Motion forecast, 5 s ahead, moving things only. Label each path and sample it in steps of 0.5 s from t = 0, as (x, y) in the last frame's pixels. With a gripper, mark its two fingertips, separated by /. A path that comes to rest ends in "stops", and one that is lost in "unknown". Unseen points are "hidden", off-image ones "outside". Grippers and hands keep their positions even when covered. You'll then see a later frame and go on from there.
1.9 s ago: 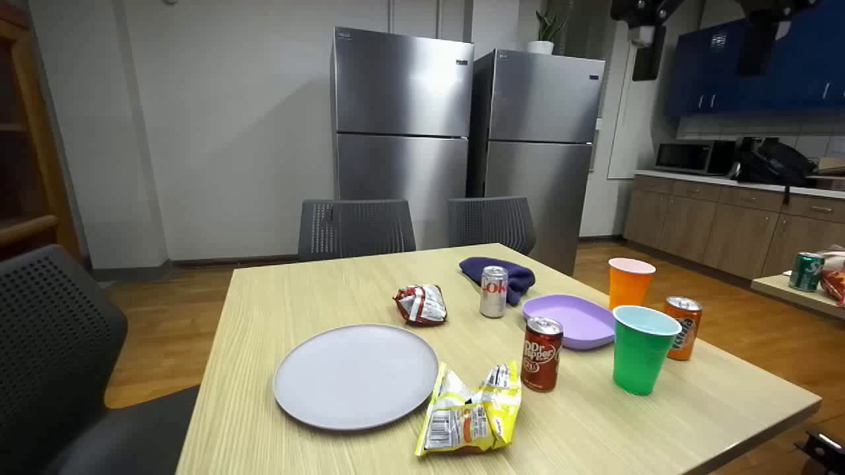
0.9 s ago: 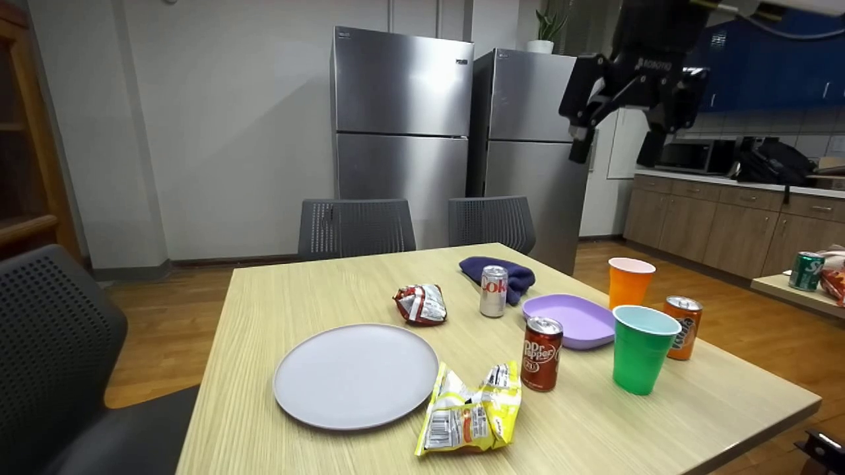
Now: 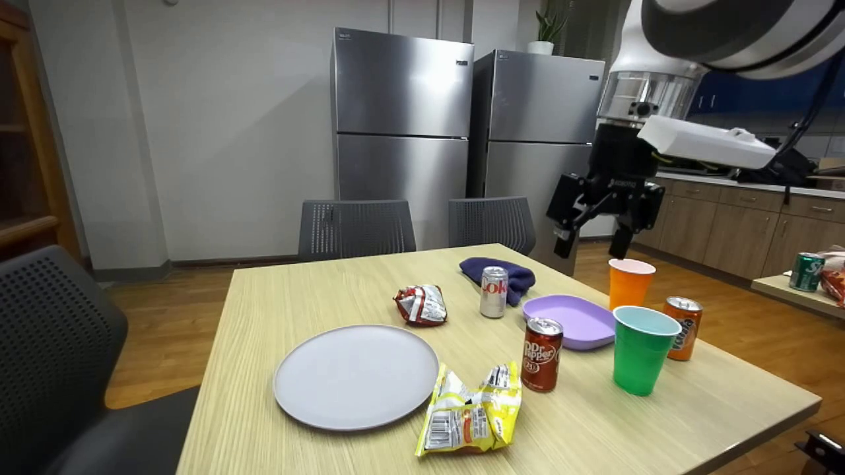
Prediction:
dark red Dr Pepper can: (541, 354) (541, 354) (541, 354) (541, 354) (541, 354) (541, 354) (544, 347) (555, 324) (565, 300) (573, 300) (581, 304)
gripper: (613, 253)/(565, 254) (606, 300)/(559, 305) (589, 318)/(544, 326) (576, 319)/(535, 330) (567, 327)/(526, 339) (560, 336)/(523, 348) (555, 340)/(528, 349) (556, 323)/(528, 329) (578, 292)/(550, 295) (591, 280)/(564, 282) (597, 293)/(570, 294)

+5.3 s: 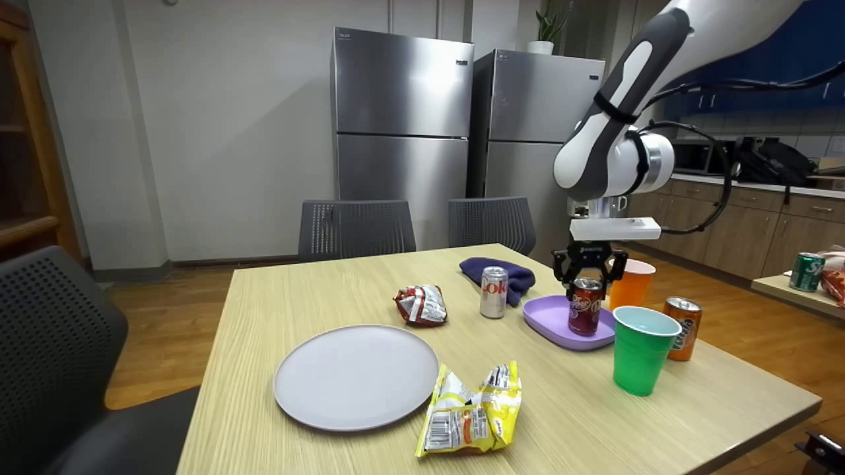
gripper: (600, 298)/(572, 300) (607, 293)/(566, 295) (609, 264)/(566, 266) (615, 248)/(570, 248) (626, 261)/(578, 262) (641, 292)/(591, 296) (648, 306)/(598, 314) (648, 327)/(599, 337) (640, 337)/(601, 346) (624, 339)/(615, 342) (617, 328)/(615, 329)

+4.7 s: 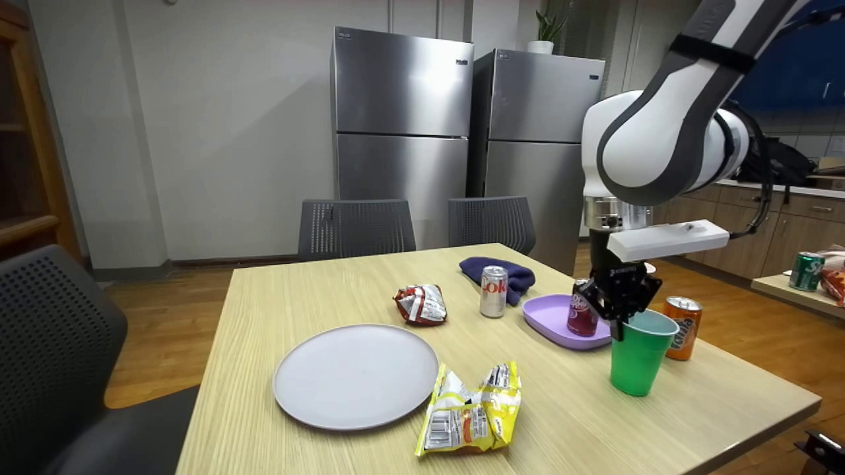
green plastic cup: (640, 350) (628, 325) (584, 296) (518, 276) (454, 278) (398, 296) (366, 323) (359, 343) (360, 356) (363, 364) (357, 368)
gripper: (620, 338)/(618, 339) (611, 313)/(609, 313) (564, 282)/(562, 282) (500, 255)/(497, 255) (437, 256)/(434, 256) (372, 282)/(369, 283) (337, 316)/(334, 317) (331, 334)/(328, 335) (332, 347)/(329, 348) (335, 353)/(332, 354) (338, 355)/(331, 358)

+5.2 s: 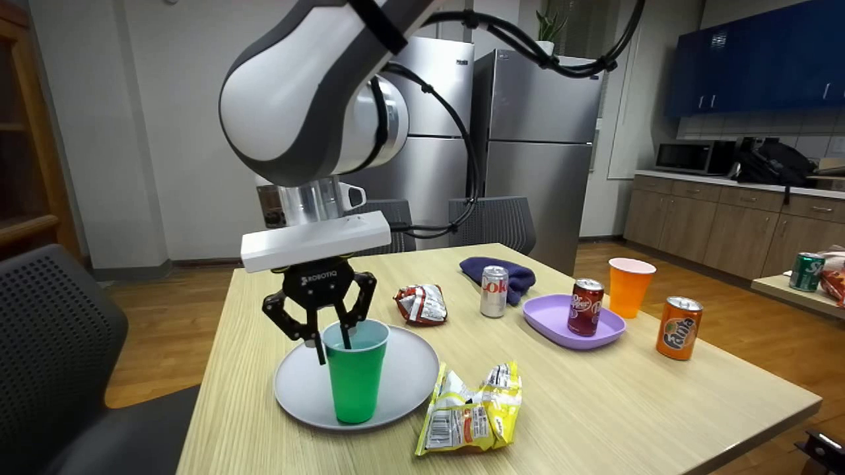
gripper: (346, 352)/(325, 359) (357, 320)/(298, 338) (373, 259)/(307, 274) (430, 231)/(372, 242) (487, 226)/(434, 236) (492, 225)/(439, 235) (510, 247)/(460, 258) (514, 271)/(470, 279) (506, 272)/(464, 276) (507, 280)/(466, 282) (516, 282)/(476, 283)

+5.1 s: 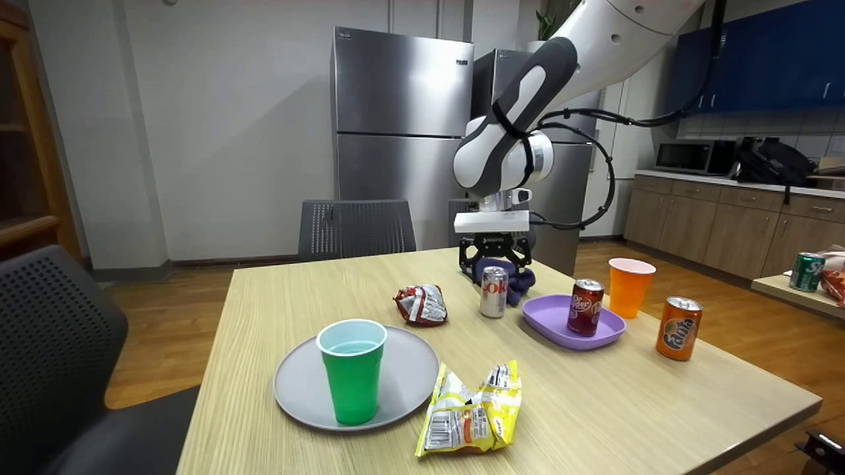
silver Diet Coke can: (494, 292) (494, 292) (493, 291) (494, 284) (505, 275) (524, 276) (539, 283) (543, 292) (542, 297) stops
gripper: (516, 282)/(477, 283) (514, 283)/(478, 283) (508, 283)/(482, 283) (507, 276)/(480, 276) (519, 262)/(493, 264) (541, 265)/(515, 268) (553, 270)/(528, 274) (559, 281)/(534, 286) (557, 286)/(532, 291) (560, 270)/(523, 277) (562, 239)/(525, 245)

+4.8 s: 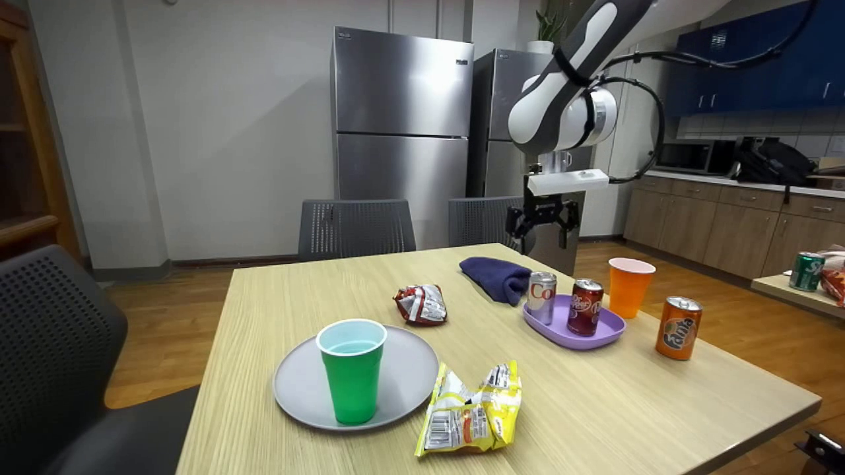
gripper: (560, 249)/(524, 255) (562, 237)/(526, 244) (562, 239)/(526, 246) (568, 236)/(532, 242) (598, 230)/(562, 234) (623, 238)/(585, 240) (622, 256)/(584, 256) (621, 276)/(583, 276) (616, 277)/(584, 277) (606, 278)/(596, 278) (609, 269)/(607, 269)

